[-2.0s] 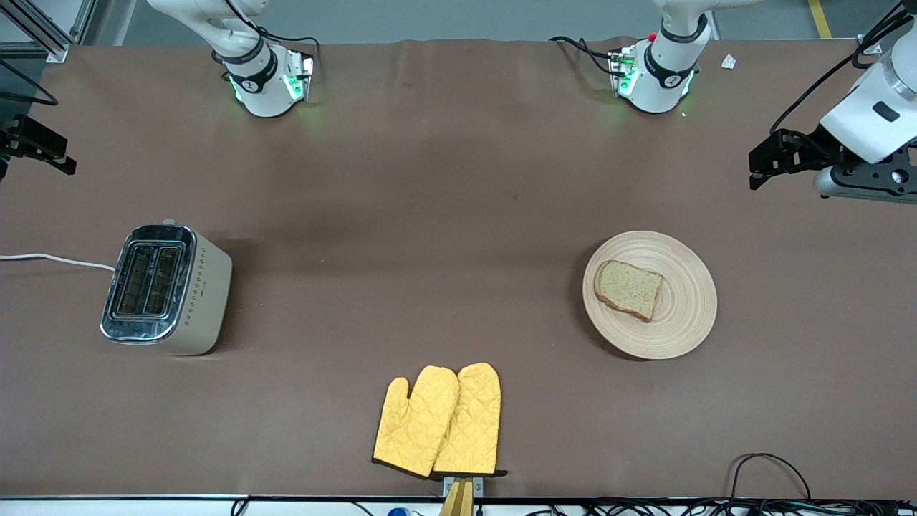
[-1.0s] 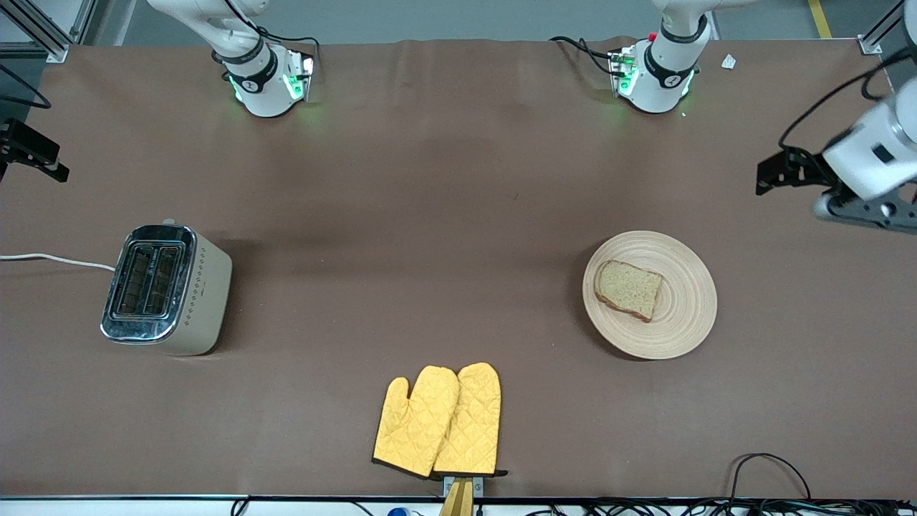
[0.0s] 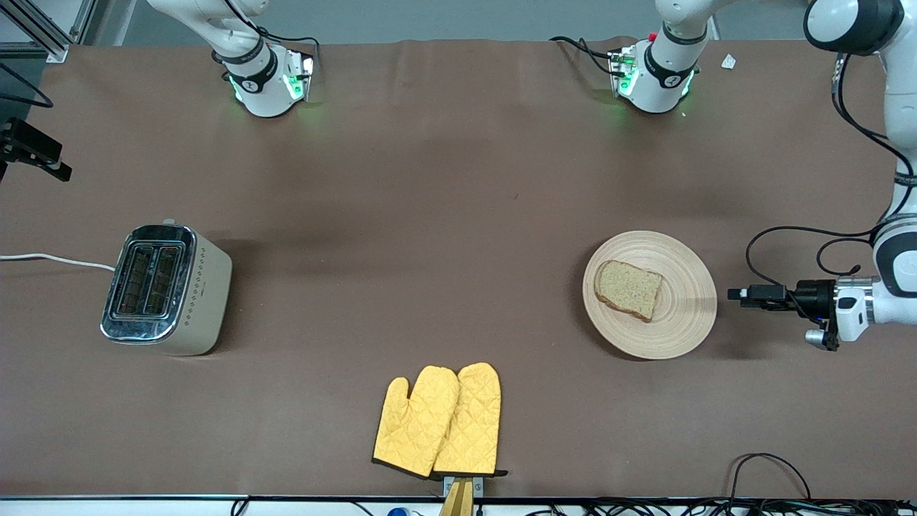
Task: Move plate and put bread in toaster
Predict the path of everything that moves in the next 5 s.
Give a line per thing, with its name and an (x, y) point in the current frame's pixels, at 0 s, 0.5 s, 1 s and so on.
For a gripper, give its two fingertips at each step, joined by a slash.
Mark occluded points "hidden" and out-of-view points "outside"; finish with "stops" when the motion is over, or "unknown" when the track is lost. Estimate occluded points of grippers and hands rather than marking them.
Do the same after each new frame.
round wooden plate: (649, 295) (649, 295) (648, 294) (595, 303) (540, 312) (483, 317) (417, 305) (363, 296) stops
slice of bread: (629, 290) (629, 290) (626, 288) (574, 298) (519, 308) (462, 313) (397, 303) (345, 295) stops
robot's left gripper: (729, 295)/(740, 302) (710, 299)/(717, 309) (703, 304)/(706, 309) (699, 308)/(699, 309) (644, 316)/(644, 317) (527, 331)/(529, 332) (418, 290)/(420, 291) (414, 292)/(421, 294) (438, 313)/(458, 319) (532, 317)/(558, 333) (648, 305)/(685, 328)
robot's right gripper: (3, 179)/(68, 176) (3, 179)/(68, 176) (3, 179)/(68, 176) (3, 179)/(68, 176) (4, 179)/(68, 176) (25, 202)/(84, 199) (105, 268)/(150, 268) (194, 295)/(236, 299) (239, 296)/(277, 302) (286, 279)/(322, 291) (310, 266)/(342, 281)

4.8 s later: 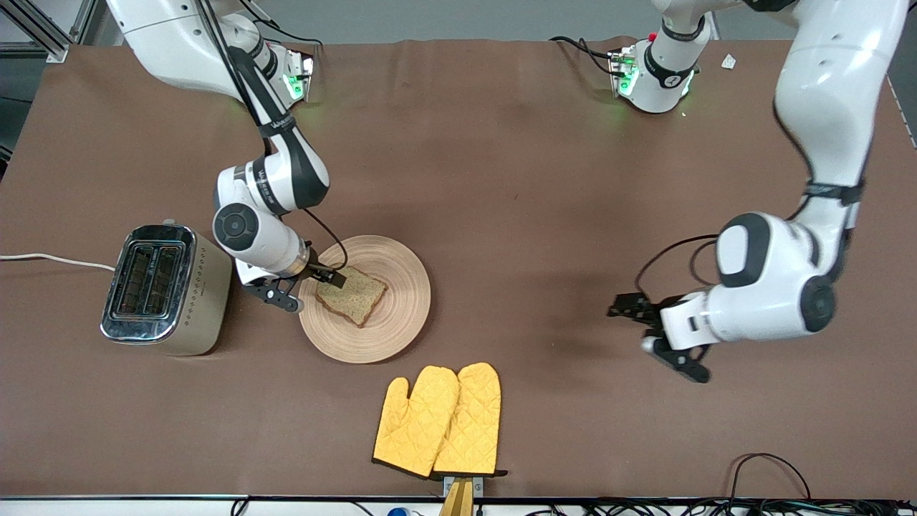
slice of bread: (350, 295) (350, 295) (350, 295) (350, 295) (350, 295) (350, 295) (350, 292) (274, 278) (198, 264) (164, 269) (147, 278)
robot's left gripper: (613, 312)/(646, 334) (718, 268)/(763, 292) (759, 208)/(820, 220) (749, 205)/(810, 218) (753, 204)/(817, 216) (774, 207)/(838, 216) (769, 203)/(833, 212) (779, 206)/(842, 209) (788, 207)/(851, 208) stops
robot's right gripper: (305, 267)/(338, 282) (312, 269)/(338, 281) (314, 272)/(334, 282) (314, 271)/(333, 281) (317, 273)/(333, 281) (326, 277)/(327, 277) (323, 271)/(324, 272) (266, 255)/(267, 255) (166, 250)/(167, 250) (105, 251)/(107, 252) (98, 257)/(99, 257)

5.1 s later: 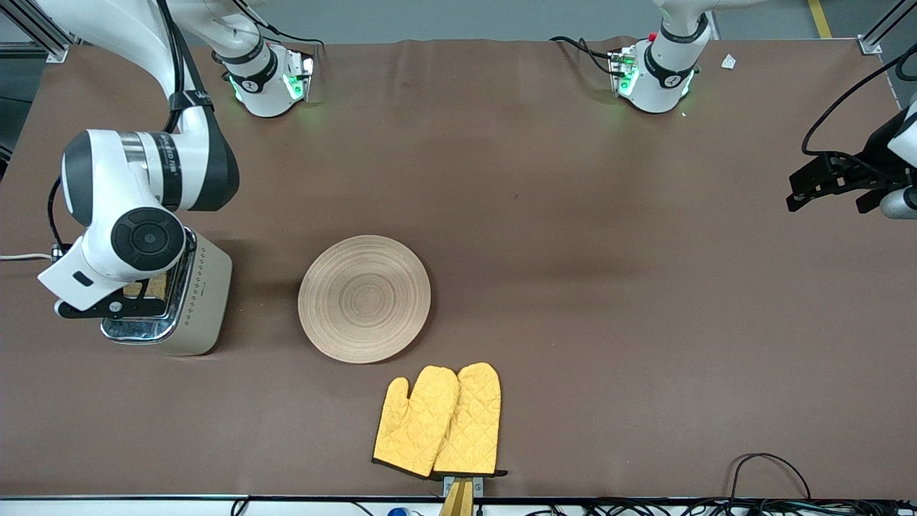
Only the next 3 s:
robot's right gripper: (96, 258)/(97, 258) (99, 267)/(100, 267) (111, 277)/(118, 277) (105, 272)/(153, 284) (84, 245)/(143, 262) outside/(57, 199) (1, 188)/(60, 193)

